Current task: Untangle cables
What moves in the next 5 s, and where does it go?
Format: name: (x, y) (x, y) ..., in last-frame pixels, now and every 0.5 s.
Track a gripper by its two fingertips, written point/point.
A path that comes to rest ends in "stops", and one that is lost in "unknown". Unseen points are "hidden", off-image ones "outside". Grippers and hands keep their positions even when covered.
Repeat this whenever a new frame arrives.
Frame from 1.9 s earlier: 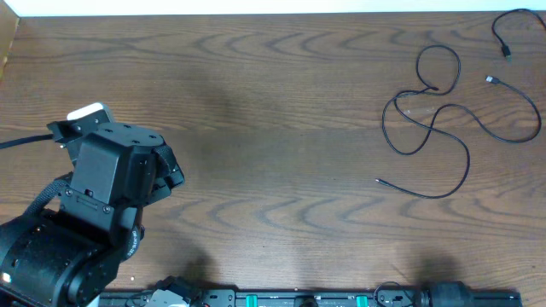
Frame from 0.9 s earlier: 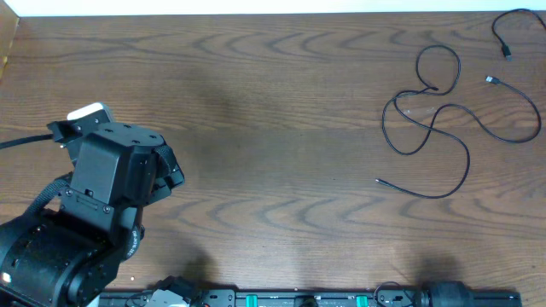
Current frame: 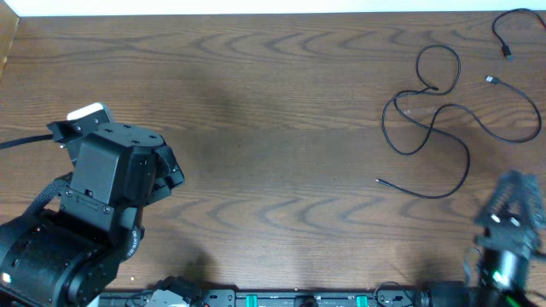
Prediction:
robot's left gripper: (98, 174)/(157, 148) (98, 174)/(157, 148) (98, 174)/(157, 148) (98, 174)/(157, 148) (98, 174)/(157, 148) (98, 174)/(157, 148) (98, 174)/(157, 148) (98, 174)/(157, 148) (98, 174)/(157, 148) (79, 192)/(136, 161) (72, 231)/(120, 196)
robot's right gripper: (509, 171)/(523, 175) (455, 157)/(474, 167) (439, 162)/(462, 180) (439, 162)/(464, 180) (415, 170)/(464, 172) (428, 170)/(478, 174) stops

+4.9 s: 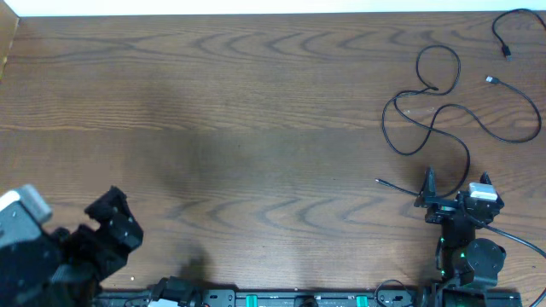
robot's left gripper: (70, 226)/(120, 191) (99, 240)/(138, 210) (140, 219)/(170, 199) (156, 191)/(183, 174) (160, 178)/(192, 167) (168, 174)/(208, 173) stops

